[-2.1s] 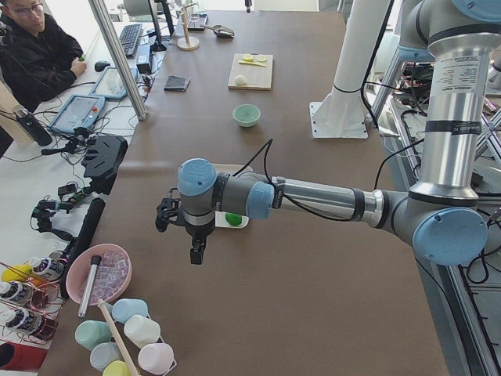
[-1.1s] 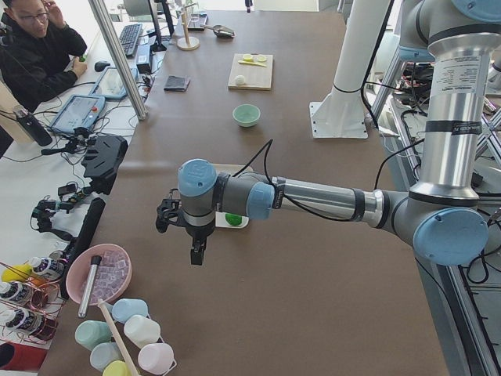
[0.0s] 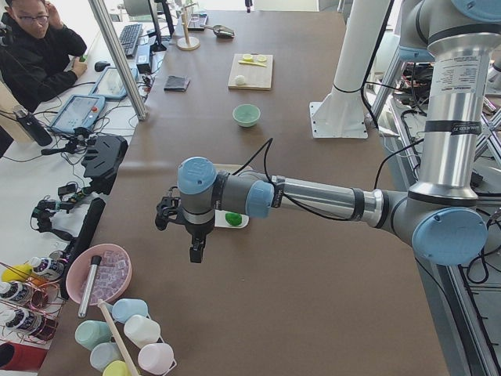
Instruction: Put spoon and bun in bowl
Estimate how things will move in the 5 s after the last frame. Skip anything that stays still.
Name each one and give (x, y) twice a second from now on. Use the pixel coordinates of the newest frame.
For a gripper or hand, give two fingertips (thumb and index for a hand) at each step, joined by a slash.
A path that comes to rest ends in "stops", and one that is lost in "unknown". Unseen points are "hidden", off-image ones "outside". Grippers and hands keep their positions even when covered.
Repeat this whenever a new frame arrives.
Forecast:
hand on the left: (47, 10)/(45, 3) (47, 12)/(44, 5) (47, 14)/(44, 7) (49, 19)/(45, 14) (51, 26)/(46, 22) (49, 17)/(46, 11) (48, 12)/(45, 4) (48, 11)/(45, 3) (50, 18)/(47, 10) stops
robot's left gripper: (199, 259)/(204, 232) (199, 256)/(205, 229) (194, 240)/(203, 215) (197, 207)/(212, 188) (203, 182)/(219, 168) (207, 178)/(224, 166) (209, 184)/(226, 172) (210, 190)/(226, 178) (214, 192)/(227, 182) (216, 191)/(228, 182) (217, 191)/(225, 185)
robot's right gripper: (248, 14)/(250, 8) (247, 14)/(249, 8) (246, 14)/(248, 8) (242, 13)/(243, 7) (239, 18)/(239, 13) (238, 26)/(238, 21) (238, 38)/(237, 33) (237, 49)/(236, 44) stops

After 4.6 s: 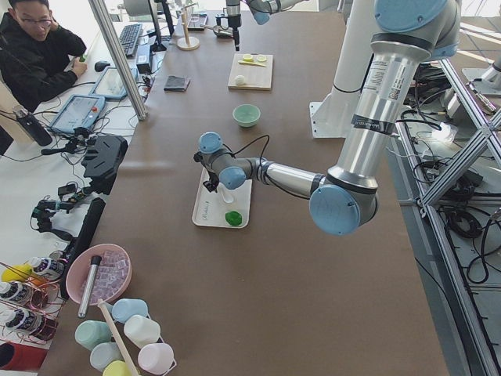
white spoon: (224, 192) (225, 188) (225, 182) (218, 153) (213, 128) (218, 121) (224, 115) (230, 113) (236, 111) (237, 113) (238, 115)
hand on the left: (51, 22)/(49, 16) (49, 19)/(47, 12) (47, 16)/(44, 8) (44, 15)/(41, 8) (43, 19)/(41, 13) (53, 43)/(56, 42) (60, 61)/(65, 64) (54, 62)/(61, 67) (49, 62)/(56, 69) (48, 59)/(55, 65) (47, 55)/(54, 62)
hand on the right: (79, 59)/(86, 63) (79, 59)/(86, 63) (79, 59)/(86, 63) (80, 59)/(87, 63) (79, 59)/(86, 63) (70, 58)/(76, 62) (62, 59)/(67, 62) (58, 62)/(63, 65) (54, 64)/(59, 68) stops
robot's left gripper: (216, 191)/(228, 183) (217, 190)/(224, 186) (218, 182)/(221, 180) (212, 151)/(214, 149) (211, 128)/(211, 124) (217, 117)/(217, 114) (220, 116)/(220, 113) (224, 115)/(224, 112) (234, 111)/(234, 108) (235, 110)/(236, 106) (230, 112)/(231, 98)
robot's right gripper: (237, 52)/(236, 47) (237, 52)/(236, 47) (236, 54)/(235, 49) (234, 61)/(234, 56) (236, 69)/(236, 62) (241, 79)/(241, 72) (240, 83)/(240, 78) (237, 83)/(237, 81) stops

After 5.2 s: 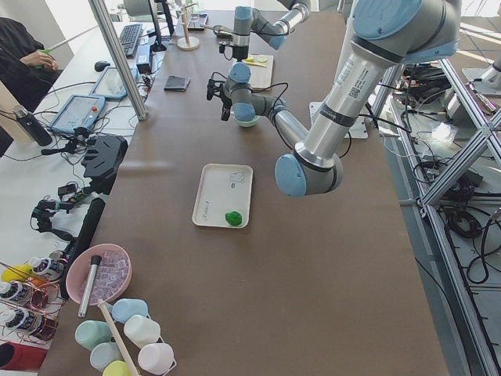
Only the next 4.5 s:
hand on the left: (46, 53)/(54, 60) (46, 54)/(54, 62) (47, 56)/(55, 64) (49, 59)/(57, 65) (51, 62)/(60, 67) (53, 66)/(62, 69) (51, 62)/(60, 67) (49, 58)/(58, 64) (50, 61)/(59, 66) (51, 63)/(60, 70)
robot's left gripper: (222, 119)/(225, 102) (202, 139)/(207, 122) (201, 142)/(206, 124) (191, 142)/(197, 125) (179, 162)/(185, 143) (186, 205)/(190, 184) (200, 247)/(204, 221) (212, 267)/(214, 239) stops
robot's right gripper: (237, 86)/(237, 85) (243, 101)/(243, 100) (244, 108)/(244, 106) (242, 102)/(241, 95) (233, 73)/(231, 67) (225, 41)/(225, 35) (227, 17)/(227, 12) (233, 7)/(234, 1) (241, 7)/(242, 2) (242, 10)/(243, 4)

